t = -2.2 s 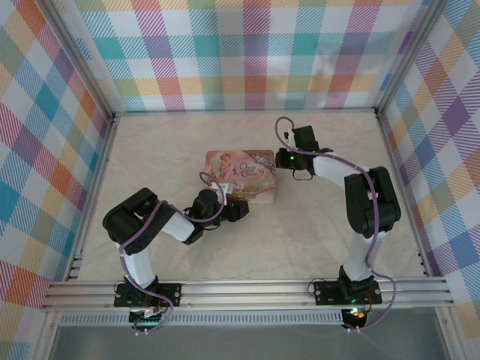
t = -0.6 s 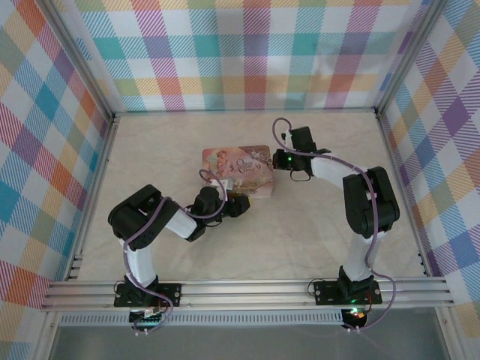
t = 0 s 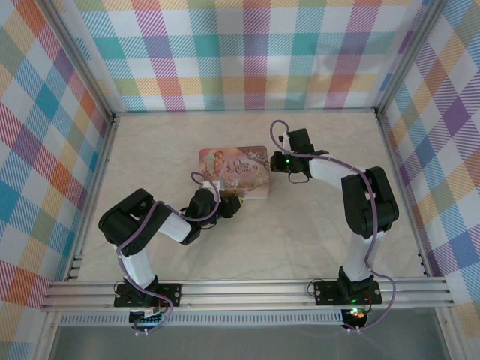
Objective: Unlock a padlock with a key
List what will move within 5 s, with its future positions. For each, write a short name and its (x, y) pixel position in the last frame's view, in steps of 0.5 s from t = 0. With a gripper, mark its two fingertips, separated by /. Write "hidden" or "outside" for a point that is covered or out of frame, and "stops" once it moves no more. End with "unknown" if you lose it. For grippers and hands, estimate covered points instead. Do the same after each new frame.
pink illustrated tin box: (234, 173) (232, 172) (230, 171) (230, 169) (228, 170) (224, 171) (222, 171) (223, 170) (224, 171) stops
robot's right gripper: (273, 162)/(273, 162) (272, 163)/(273, 163) (267, 159)/(267, 159) (267, 158)/(268, 158) (264, 161)/(264, 161) (262, 165)/(262, 165) (261, 168)/(261, 168) (261, 164)/(261, 164) (264, 164)/(264, 164) (277, 168)/(277, 168) (281, 171)/(281, 171)

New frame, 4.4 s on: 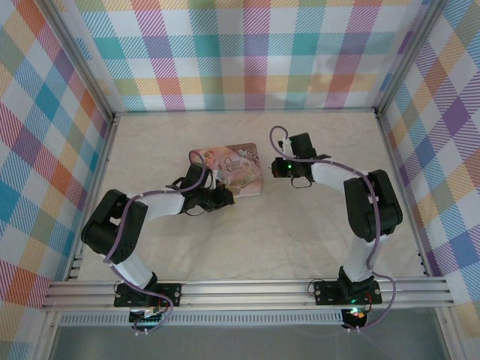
small silver key: (270, 168) (272, 176) (275, 184) (263, 189) (253, 196) (247, 198) (243, 195) stops
robot's left gripper: (231, 198)/(233, 198) (233, 192)/(234, 191) (234, 189)/(236, 188) (234, 188)/(236, 188) (236, 187)/(237, 186) stops
robot's right gripper: (275, 167)/(275, 167) (280, 171)/(280, 171) (281, 174)/(281, 175) (269, 189)/(269, 189) (256, 194)/(256, 194) (250, 196)/(250, 196) (247, 194)/(247, 194) stops

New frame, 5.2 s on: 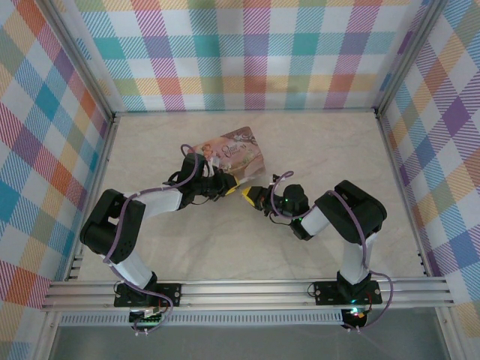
pink illustrated tin box: (227, 162) (225, 160) (223, 158) (222, 157) (220, 155) (221, 156) (225, 159) (228, 162) (232, 165) (236, 168) (237, 168)
small blue padlock: (237, 184) (235, 182) (234, 180) (233, 178) (231, 176) (233, 176) (236, 179) (238, 183) (241, 187) (242, 191) (241, 193)
small silver key: (241, 191) (239, 189) (238, 187) (236, 184) (235, 181) (236, 180) (239, 183) (241, 187) (244, 192) (245, 197) (244, 199)
robot's left gripper: (237, 182)/(238, 182) (236, 180)/(237, 179) (235, 179)/(236, 178) (234, 177)/(235, 176) (232, 173)/(233, 173) (233, 171)/(234, 170) (233, 171)/(234, 170) (234, 172)/(234, 171) (242, 186)/(243, 186) (241, 191)/(242, 190) (241, 192)/(242, 191)
robot's right gripper: (245, 189)/(245, 189) (242, 188)/(242, 188) (242, 186)/(242, 186) (240, 183)/(240, 183) (239, 179)/(239, 180) (238, 174)/(238, 175) (238, 174)/(238, 174) (238, 174)/(238, 175) (257, 189)/(257, 194) (261, 196)/(265, 199) (251, 202)/(261, 199)

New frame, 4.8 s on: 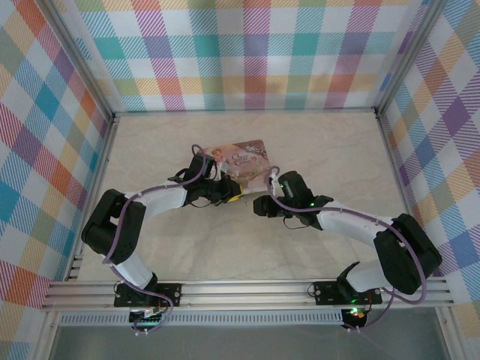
small blue padlock: (241, 193) (241, 193) (241, 193) (241, 194) (241, 194) hidden hidden (239, 207) stops
robot's left gripper: (241, 192)/(242, 191) (242, 192)/(243, 191) (243, 190)/(244, 189) (243, 190)/(244, 189) (242, 191)/(244, 191) (237, 200)/(242, 198) (227, 203)/(234, 200) (206, 192)/(215, 187) (188, 190)/(201, 184) (192, 176)/(205, 170) (198, 172)/(210, 166)
robot's right gripper: (255, 204)/(262, 203) (245, 199)/(255, 194) (241, 200)/(250, 195) (242, 199)/(250, 194) (245, 198)/(246, 198) (243, 205)/(243, 205) (242, 211)/(242, 211) (243, 212)/(243, 212) stops

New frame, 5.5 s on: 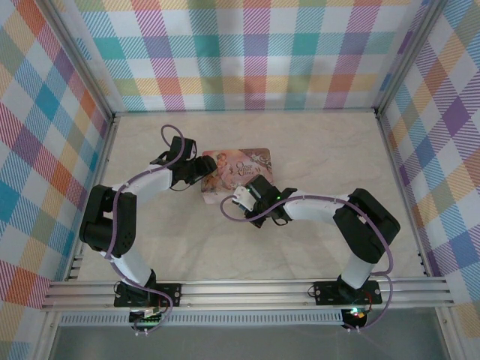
robot's right gripper: (249, 210)/(249, 210) (249, 208)/(249, 208) (250, 207)/(250, 206) (252, 206)/(252, 206) (253, 206)/(253, 205) (253, 204)/(253, 204) (252, 203)/(252, 203) (249, 204)/(249, 204) (244, 203)/(244, 203) (242, 204)/(243, 204) (246, 197)/(246, 197)

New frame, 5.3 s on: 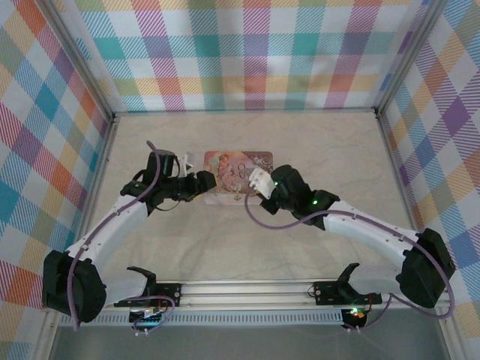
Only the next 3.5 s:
robot's left gripper: (203, 186)/(215, 181) (226, 196)/(239, 195) (232, 197)/(245, 196) (229, 198)/(243, 197) (220, 193)/(236, 191) (177, 186)/(202, 180) (138, 180)/(166, 175) (145, 184)/(171, 181)
robot's right gripper: (261, 186)/(262, 186) (310, 173)/(310, 173) (314, 174)/(315, 174) (313, 179)/(314, 178) (311, 167)/(323, 165) (303, 170)/(331, 170) (322, 173)/(350, 176) (325, 176)/(351, 179)

